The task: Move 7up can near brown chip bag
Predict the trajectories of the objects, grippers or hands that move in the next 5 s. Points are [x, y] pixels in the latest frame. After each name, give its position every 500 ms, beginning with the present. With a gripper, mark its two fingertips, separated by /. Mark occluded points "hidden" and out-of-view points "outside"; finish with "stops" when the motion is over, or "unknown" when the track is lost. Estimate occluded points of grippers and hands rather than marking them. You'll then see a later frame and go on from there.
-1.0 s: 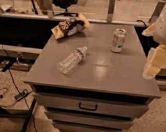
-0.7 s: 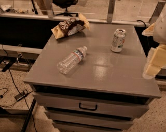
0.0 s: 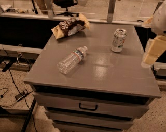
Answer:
silver 7up can: [119, 41] [119, 41] [119, 41] [119, 41] [119, 41] [118, 41] [116, 42] [114, 40] [109, 36] [99, 29] [94, 25]
robot gripper with yellow fingers: [145, 65]/[142, 26] [139, 57]/[141, 24] [134, 48]/[139, 22] [128, 43]/[135, 23] [119, 45]/[126, 27] [114, 46]/[119, 32] [111, 45]/[116, 36] [110, 42]/[113, 36] [105, 38]/[108, 32] [95, 31]/[99, 25] [89, 27]/[92, 22]

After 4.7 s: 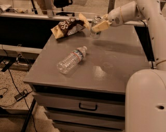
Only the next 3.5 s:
silver 7up can: [96, 27] [92, 24] [90, 26] [89, 29] [89, 31] stops
robot gripper with yellow fingers: [93, 29]/[96, 24] [87, 26]/[90, 21] [85, 28]/[88, 23] [84, 31]/[87, 25] [84, 32]/[87, 27] [83, 33]/[87, 26] [82, 36]/[88, 22] [92, 32]/[98, 19]

